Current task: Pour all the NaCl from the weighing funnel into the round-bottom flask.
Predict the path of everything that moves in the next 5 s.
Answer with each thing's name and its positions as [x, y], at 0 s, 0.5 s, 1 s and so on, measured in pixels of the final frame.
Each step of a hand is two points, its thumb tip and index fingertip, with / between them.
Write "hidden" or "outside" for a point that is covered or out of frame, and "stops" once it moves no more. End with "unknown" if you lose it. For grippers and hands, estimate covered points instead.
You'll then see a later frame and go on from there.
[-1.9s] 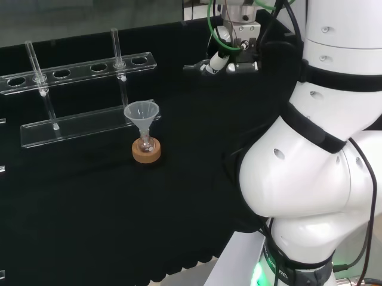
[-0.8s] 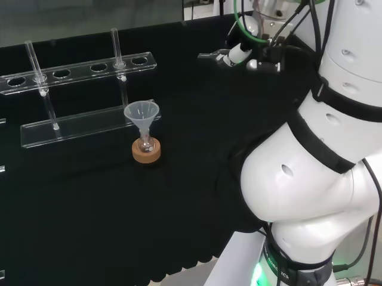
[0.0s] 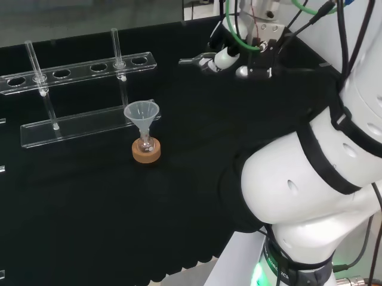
glass weighing funnel: [199, 60] [183, 69] [169, 77] [167, 83] [164, 88] [164, 90] [164, 91] [163, 90] [163, 90] [164, 90] [160, 90]
robot hand: [205, 69]/[209, 55] [188, 79]/[192, 63] [175, 86]/[176, 70] [174, 91]/[173, 75] [170, 95]/[169, 79] [171, 97]/[168, 80] [171, 97]/[168, 80] [170, 97]/[167, 80] [171, 96]/[166, 79] [172, 95]/[167, 79] [169, 95]/[164, 79]

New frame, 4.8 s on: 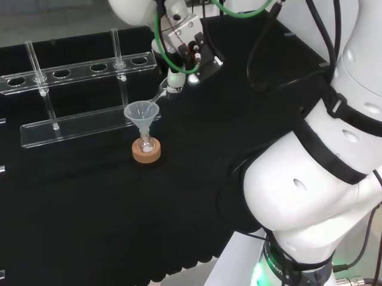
glass weighing funnel: [162, 90] [157, 91] [157, 90] [156, 90] [155, 90] [156, 90] [155, 90] [153, 89] stops
robot hand: [170, 95]/[165, 79] [165, 96]/[160, 80] [165, 95]/[160, 79] [165, 95]/[159, 79] [164, 94]/[158, 79] [164, 94]/[158, 80] [164, 94]/[157, 79] [162, 93]/[154, 78] stops

